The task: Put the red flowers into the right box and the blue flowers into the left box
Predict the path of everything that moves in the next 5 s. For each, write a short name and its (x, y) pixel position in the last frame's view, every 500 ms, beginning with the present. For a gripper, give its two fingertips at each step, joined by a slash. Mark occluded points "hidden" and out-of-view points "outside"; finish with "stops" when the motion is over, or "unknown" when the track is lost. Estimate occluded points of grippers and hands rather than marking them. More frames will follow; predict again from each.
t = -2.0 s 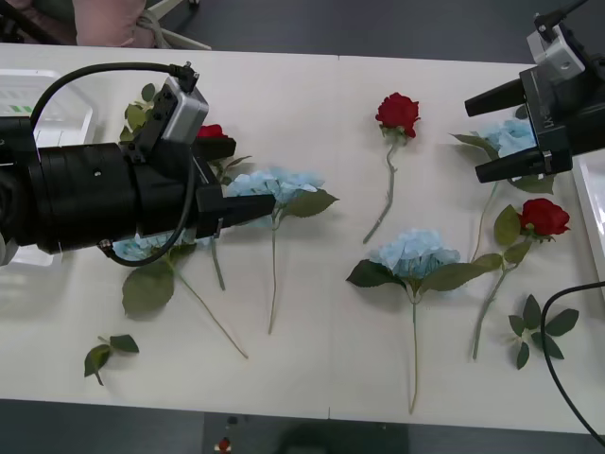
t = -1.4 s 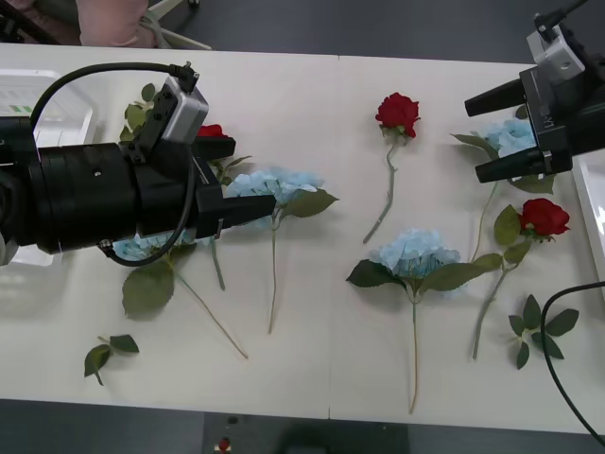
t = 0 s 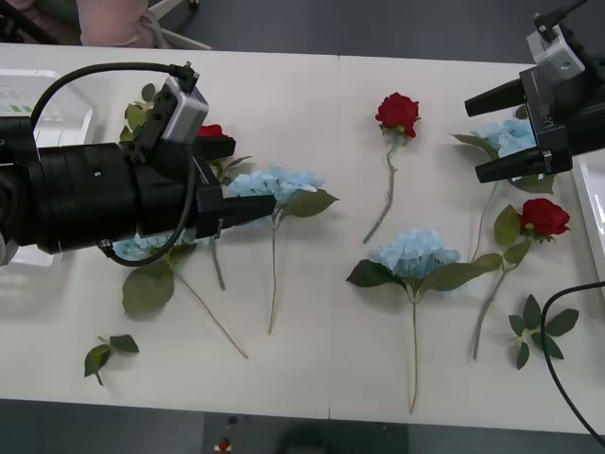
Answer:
robot's left gripper: (269, 200)/(234, 149) (269, 200)/(234, 149) (269, 200)/(234, 149) (269, 200)/(234, 149) (269, 200)/(234, 149) (269, 200)/(234, 149) (264, 184)/(228, 139) (157, 134)/(119, 112) (130, 117)/(87, 99) (131, 125)/(87, 111) (151, 148)/(109, 128)
robot's right gripper: (477, 168)/(468, 110) (477, 168)/(468, 110) (477, 168)/(468, 110) (477, 168)/(468, 110) (477, 168)/(468, 110) (477, 168)/(468, 110) (472, 196)/(461, 141) (467, 201)/(484, 174) (502, 211)/(553, 219) (522, 229)/(581, 249) (522, 239)/(578, 259)

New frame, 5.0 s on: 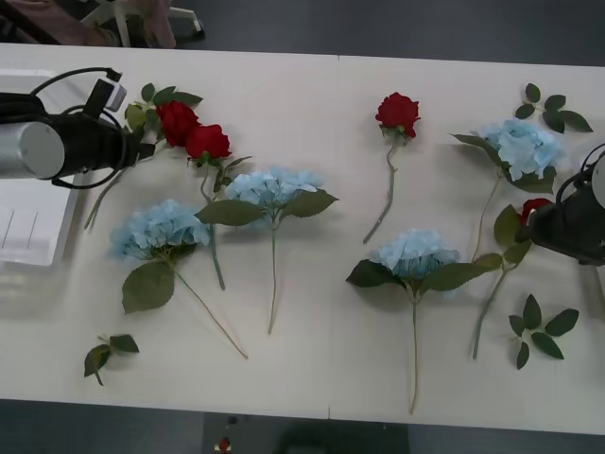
red rose: (147, 153) (147, 153) (147, 153) (147, 152) (147, 151) (147, 151) (147, 151) (148, 151) (155, 151) (162, 150) (151, 154)
red rose: (214, 191) (214, 191) (214, 191) (214, 191) (214, 191) (214, 191) (214, 191) (214, 191) (214, 191) (214, 191) (214, 204)
robot's left gripper: (151, 148)/(109, 128) (168, 164)/(129, 154) (165, 168)/(125, 158) (171, 173)/(131, 167) (169, 170)/(129, 162) (165, 168)/(125, 157) (163, 171)/(122, 162) (165, 174)/(129, 167) (147, 171)/(145, 171) (149, 165)/(149, 165) (137, 163)/(136, 163)
robot's right gripper: (522, 239)/(578, 259) (505, 244)/(558, 264) (499, 253)/(544, 271) (518, 265)/(519, 266) (533, 234)/(534, 234) outside outside outside outside outside (575, 179)/outside

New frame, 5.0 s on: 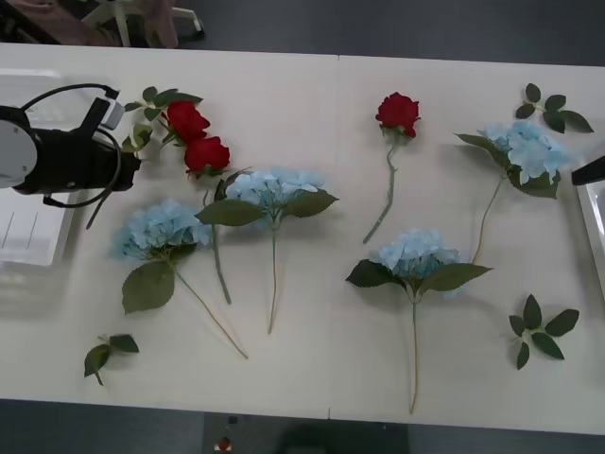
red rose: (151, 154) (135, 172) (135, 182) (136, 182) (137, 182) (142, 173) (148, 162) (163, 137) (219, 99) (267, 80) (332, 72)
blue hydrangea: (513, 178) (513, 178) (513, 178) (512, 179) (511, 180) (502, 158) (492, 130) (523, 145) (524, 200) (520, 210) (520, 210)
robot's left gripper: (137, 163)/(136, 163) (113, 166)/(100, 159) (118, 180)/(94, 166) (157, 171)/(134, 158) (154, 174)/(124, 159) (145, 174)/(140, 172) (145, 171)/(145, 171) (172, 140)/(172, 140) (221, 87)/(221, 87) (280, 88)/(279, 88) (370, 89)/(370, 89)
robot's right gripper: (575, 179)/outside (505, 192)/(555, 206) (467, 199)/(515, 213) (477, 210)/(512, 221) (497, 215)/(498, 215) (495, 179)/(495, 179) (466, 144)/(466, 144) (523, 185)/(523, 185) (521, 191)/(553, 199) (474, 175)/(511, 174) (458, 169)/(480, 142)

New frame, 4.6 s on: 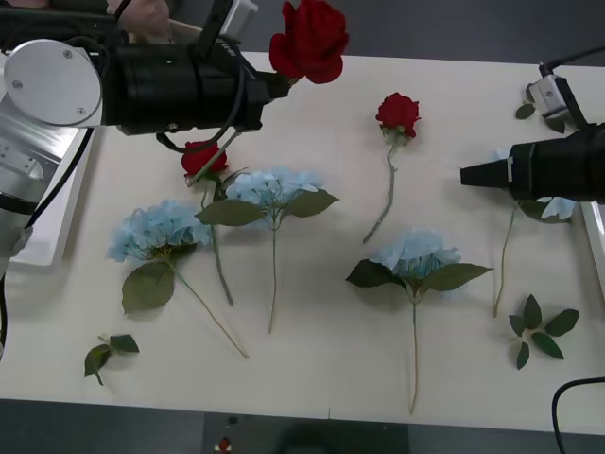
red rose: (276, 78) (346, 70) (405, 61) (418, 49) (417, 47) (417, 46) (417, 45) (473, 59) (529, 73) hidden hidden
robot's left gripper: (286, 83)/(285, 83) (386, 85)/(386, 85) (412, 24)/(411, 24) (430, 7)/(429, 7) (426, 3)/(426, 4) (426, 3)/(426, 4) outside/(418, 7) outside/(401, 16) outside/(385, 20) (332, 121)/(304, 130) (251, 213)/(220, 216)
robot's right gripper: (465, 174)/(497, 167) (457, 171)/(474, 143) (462, 179)/(450, 164) (426, 160)/(424, 149) (395, 129)/(398, 127) (382, 129)/(382, 129) (382, 126)/(382, 126) (388, 125)/(388, 125) (501, 143)/(501, 143) outside outside

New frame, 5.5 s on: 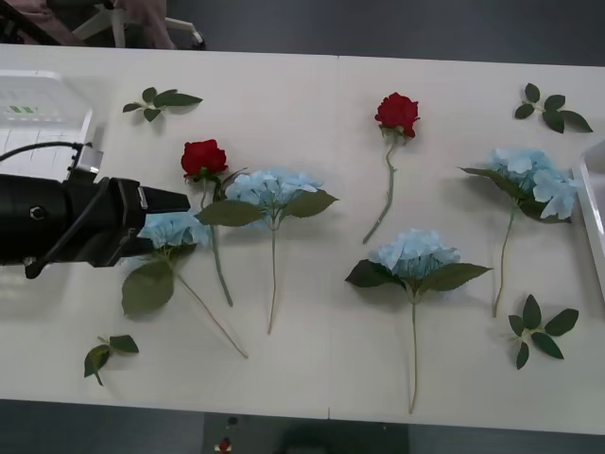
blue hydrangea: (520, 210) (520, 210) (520, 210) (520, 210) (520, 210) (520, 210) (520, 210) (520, 196) (501, 152) (459, 102) (411, 70)
blue hydrangea: (168, 266) (168, 266) (168, 266) (169, 267) (169, 270) (160, 269) (108, 229) (33, 170) hidden hidden (9, 151)
robot's left gripper: (185, 205)/(155, 243) (158, 236)/(119, 272) (163, 231)/(128, 268) (194, 234)/(152, 259) (195, 241)/(157, 257) (173, 245)/(171, 246) (128, 203)/(126, 204) outside outside outside outside
robot's right gripper: outside outside (584, 198)/outside (502, 200)/(546, 231) (493, 217)/(539, 243) (491, 228)/(537, 250) (489, 237)/(526, 253) (506, 227)/(506, 227) (498, 175)/(498, 175) (448, 142)/(448, 143) (389, 113)/(389, 113)

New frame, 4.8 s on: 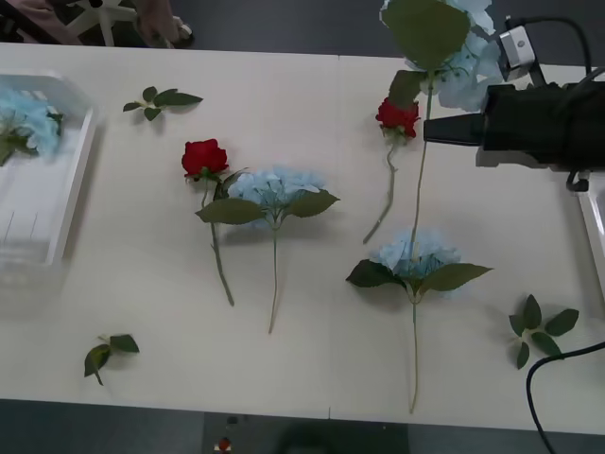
blue hydrangea: (438, 80) (371, 53) (304, 26) (304, 17) (304, 17) (306, 17) (289, 18) (220, 13) (83, 24) (6, 89) (3, 149)
robot's left gripper: outside (16, 71)/outside (125, 147)/(98, 150) (250, 174)/(226, 179) (333, 139)/(297, 137) (312, 132)/(310, 132) (310, 131)/(309, 131) (243, 114)/(242, 114) (80, 99)/(80, 99) outside outside
robot's right gripper: (422, 128)/(422, 128) (333, 79)/(333, 79) (289, 33)/(289, 33) (290, 33)/(290, 33) (290, 34)/(290, 34) (290, 34)/(290, 34) (292, 32)/(289, 37) (294, 28)/(288, 40) (320, 59)/(321, 66) (380, 146)/(398, 160) (410, 214)/(458, 225)

